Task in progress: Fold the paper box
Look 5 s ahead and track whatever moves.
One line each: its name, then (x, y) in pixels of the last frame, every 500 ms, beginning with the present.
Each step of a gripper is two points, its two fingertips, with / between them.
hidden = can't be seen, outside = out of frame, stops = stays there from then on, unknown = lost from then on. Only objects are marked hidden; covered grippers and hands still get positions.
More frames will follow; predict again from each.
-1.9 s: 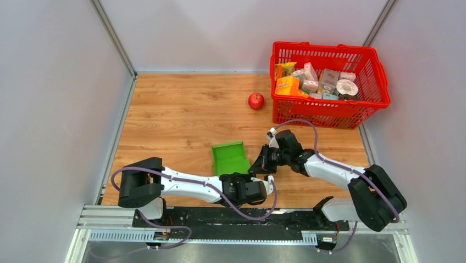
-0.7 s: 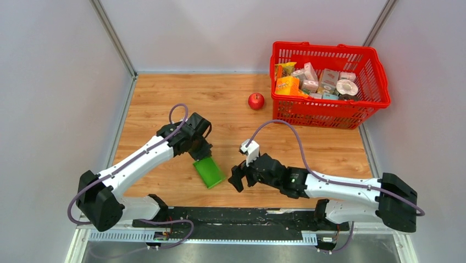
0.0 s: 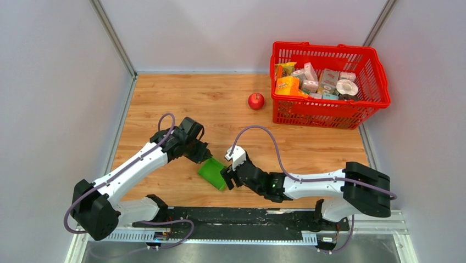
green paper box: (213, 174) (216, 170) (216, 166) (225, 158) (229, 157) (230, 157) (229, 156) (229, 152) stops
robot's left gripper: (211, 155)/(211, 155) (205, 163)/(213, 150) (188, 162)/(201, 160) (194, 156)/(207, 158) (205, 145)/(216, 149) (209, 147)/(216, 150) (214, 149)/(214, 149) (209, 146)/(212, 147) (203, 156)/(211, 157) (207, 157)/(215, 157) (209, 157)/(217, 157)
robot's right gripper: (223, 175)/(236, 164) (231, 165)/(238, 160) (232, 160)/(233, 160) (241, 149)/(241, 149) (243, 147)/(243, 147) (244, 147)/(244, 147) (245, 147)/(245, 147) (241, 151)/(253, 147) (245, 150)/(252, 147) (242, 148)/(247, 146) (242, 150)/(244, 149)

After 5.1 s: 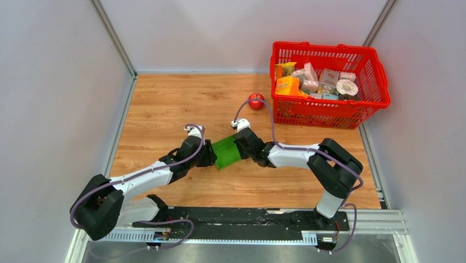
robot's left gripper: (209, 157)/(216, 157) (199, 156)/(206, 155) (189, 158)/(198, 156) (194, 156)/(203, 156) (200, 144)/(212, 147) (207, 144)/(212, 145) (211, 144)/(211, 144) (210, 149)/(210, 149) (209, 153)/(209, 153) (207, 154)/(207, 154) (205, 155)/(205, 155)
robot's right gripper: (241, 149)/(241, 149) (240, 149)/(240, 149) (239, 151)/(241, 150) (235, 147)/(245, 144) (238, 142)/(244, 138) (239, 140)/(239, 139) (237, 141)/(237, 141) (238, 151)/(238, 151) (238, 161)/(245, 158) (240, 153)/(255, 156) (225, 153)/(232, 161)

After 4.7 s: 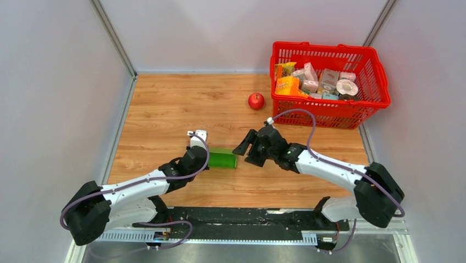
robot's right gripper: (234, 152)/(245, 159) (223, 154)/(227, 159) (223, 155)/(230, 164) (224, 148)/(227, 153) (226, 151)/(228, 154) (225, 155)/(229, 159) (227, 156)/(235, 160) (222, 144)/(224, 144) (228, 149)/(230, 149) (230, 146)/(236, 146) (228, 146)/(231, 146)

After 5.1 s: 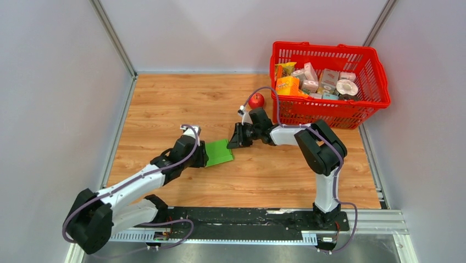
robot's left gripper: (201, 157)/(207, 157) (183, 151)/(196, 147) (198, 158)/(208, 152) (205, 156)/(209, 152) (206, 155)/(209, 152) (208, 154)/(210, 151) (209, 158)/(211, 154) (196, 156)/(203, 149) (195, 160)/(201, 158) (198, 145)/(205, 145) (198, 146)/(205, 146)
robot's right gripper: (228, 146)/(230, 146) (228, 146)/(229, 146) (229, 145)/(230, 145) (230, 145)/(230, 145) (232, 145)/(244, 142) (223, 173)/(232, 157) (225, 162)/(230, 155) (228, 161)/(230, 158) (228, 156)/(231, 152) (223, 160)/(226, 156) (228, 169)/(233, 163)

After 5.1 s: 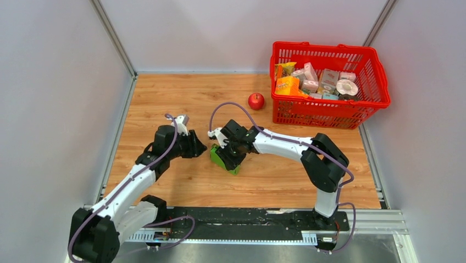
robot's left gripper: (199, 147)/(206, 147) (203, 146)/(209, 146) (203, 145)/(210, 145) (209, 143)/(214, 143) (209, 149)/(212, 150) (208, 147)/(213, 147) (211, 146)/(212, 146) (210, 146)/(211, 146) stops

